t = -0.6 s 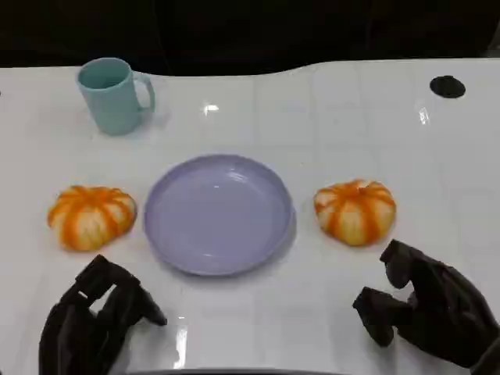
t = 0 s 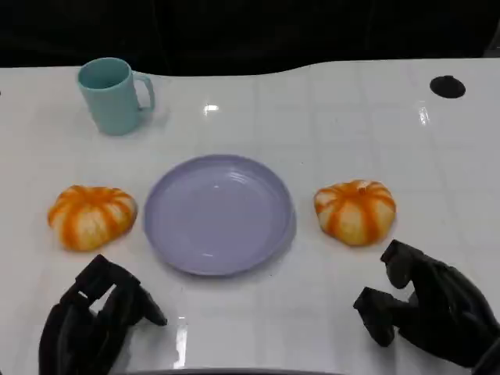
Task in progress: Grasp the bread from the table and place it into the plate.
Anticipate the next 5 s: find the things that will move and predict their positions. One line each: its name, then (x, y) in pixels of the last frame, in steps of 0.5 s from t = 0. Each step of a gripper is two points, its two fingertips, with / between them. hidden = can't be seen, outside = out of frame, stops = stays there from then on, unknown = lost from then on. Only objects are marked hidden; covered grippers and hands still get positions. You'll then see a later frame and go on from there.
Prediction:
orange-striped ring bread: (355, 213) (355, 213) (355, 213) (355, 213) (355, 213) (354, 212) (351, 213) (347, 218) (326, 211) (279, 180) (239, 159)
right gripper: (385, 343)/(399, 285) (390, 316)/(383, 250) (394, 289)/(367, 215) (382, 275)/(345, 195) (373, 266)/(331, 186) (375, 263)/(331, 189) (367, 260)/(328, 195) (352, 253)/(323, 205) (327, 245)/(302, 202) (279, 218)/(257, 171) (240, 199)/(218, 149)

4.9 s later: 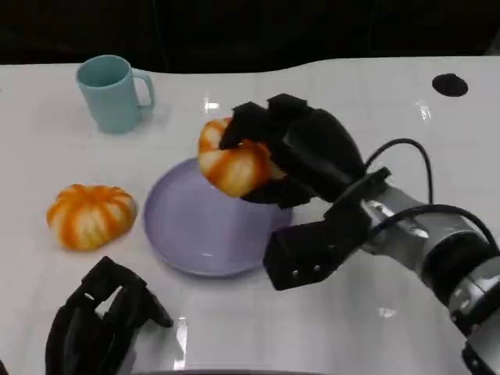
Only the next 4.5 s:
orange-striped ring bread: (241, 156) (231, 172) (221, 187) (217, 203) (220, 220) (222, 230) stops
right gripper: (241, 197)/(220, 146) (235, 209)/(208, 159) (230, 222)/(196, 171) (226, 230)/(188, 176) (224, 232)/(188, 168) (240, 233)/(208, 162) (290, 244)/(268, 184) (335, 273)/(328, 230) (370, 316)/(380, 278) (373, 324)/(390, 273)

